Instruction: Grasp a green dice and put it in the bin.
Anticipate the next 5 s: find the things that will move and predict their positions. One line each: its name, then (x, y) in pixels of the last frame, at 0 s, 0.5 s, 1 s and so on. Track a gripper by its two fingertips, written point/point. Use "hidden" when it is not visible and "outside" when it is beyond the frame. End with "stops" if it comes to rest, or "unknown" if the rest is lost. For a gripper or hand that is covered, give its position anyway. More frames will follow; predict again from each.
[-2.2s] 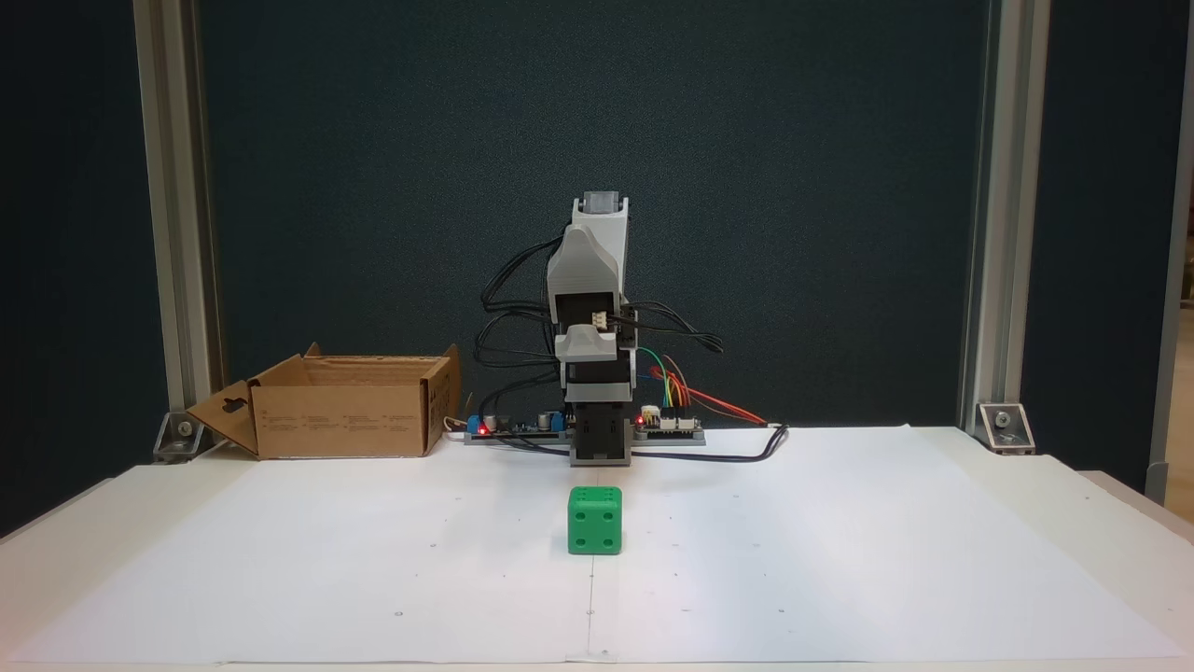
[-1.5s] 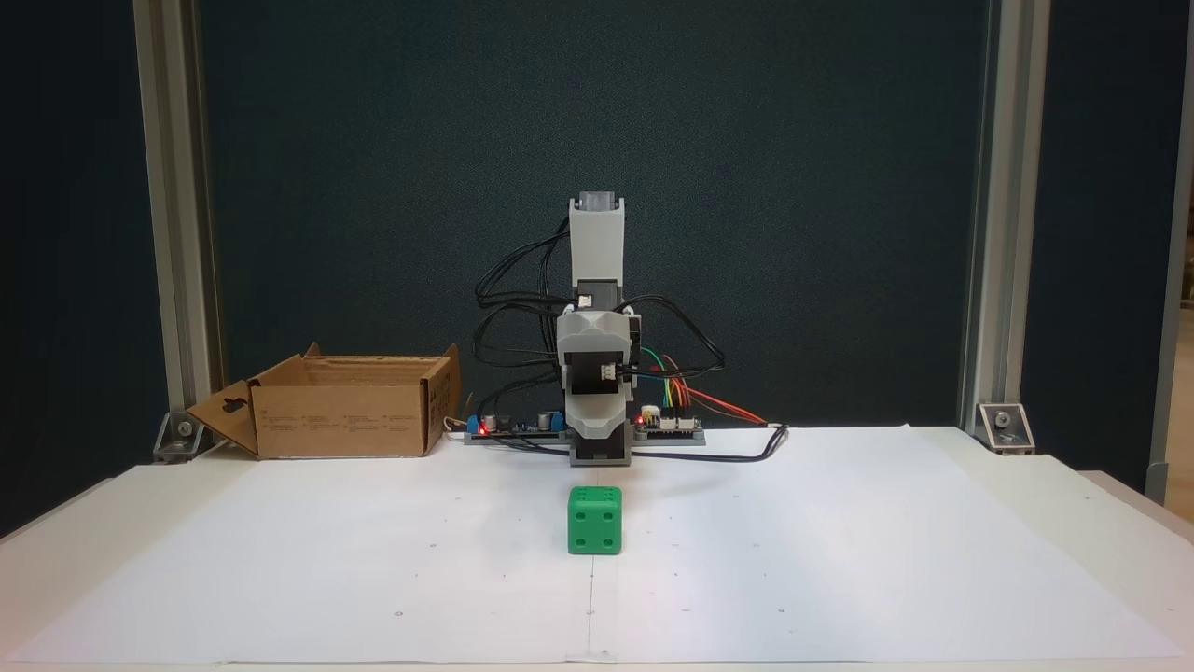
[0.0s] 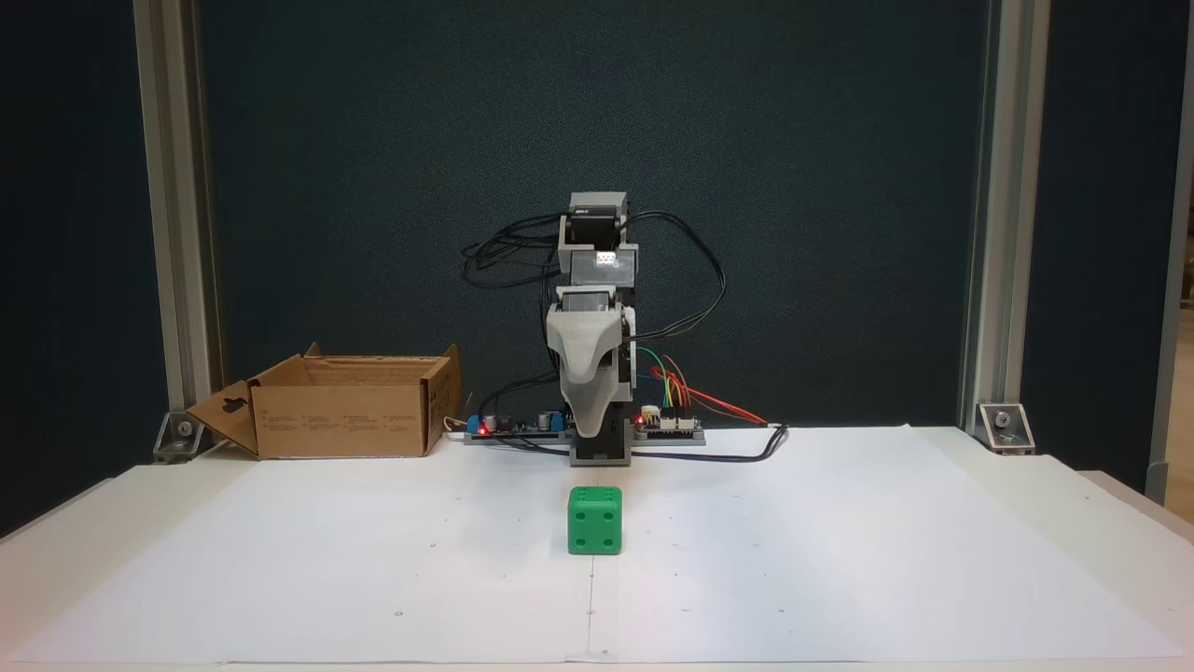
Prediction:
gripper: (582, 383)/(591, 422) (585, 346)/(594, 370) (585, 389)/(597, 393) (588, 436)/(599, 428) (597, 476)/(605, 459) (597, 498)/(606, 477) (597, 524)/(606, 497) (596, 548)/(604, 514) (588, 559)/(599, 522) (581, 572)/(594, 531) (585, 558)/(591, 538)

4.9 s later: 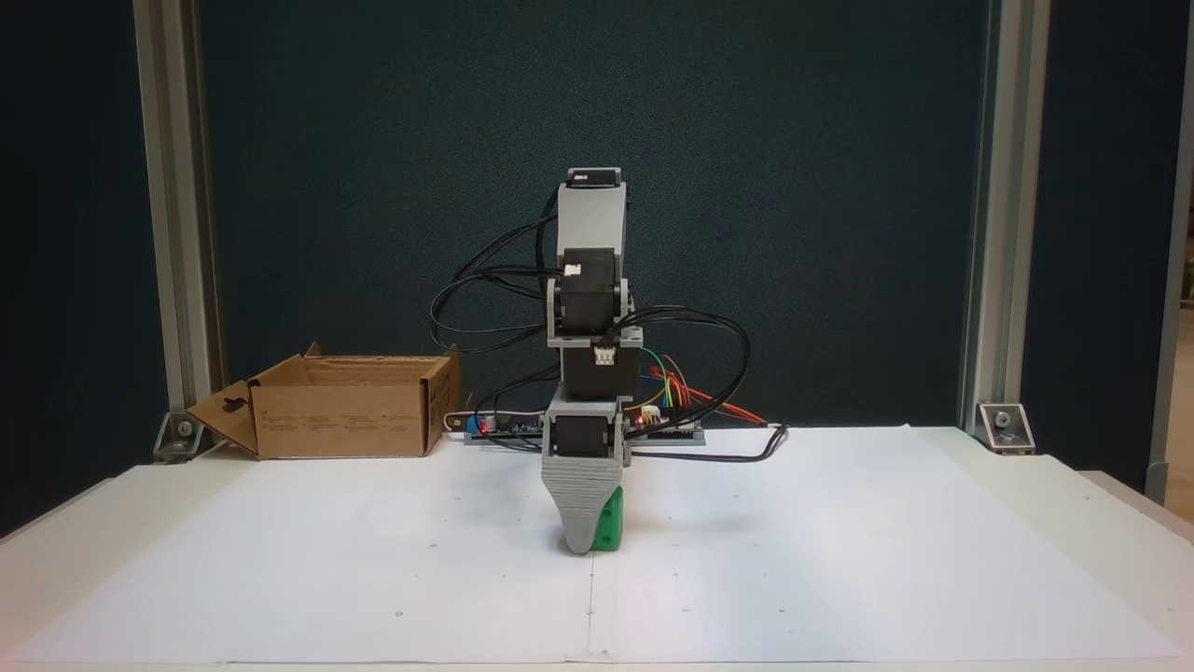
green dice: (595, 517) (590, 469) (554, 347) (389, 293) (362, 317) (369, 360) hidden hidden hidden hidden hidden
gripper: (584, 562)/(592, 537) (576, 518)/(584, 502) (530, 384)/(546, 381) (313, 283)/(345, 299) (325, 324)/(355, 333) (342, 365)/(371, 370) (313, 369)/(373, 376) (236, 269)/(313, 308) (500, 179)/(534, 255) (571, 234)/(590, 315) (567, 263)/(585, 348)

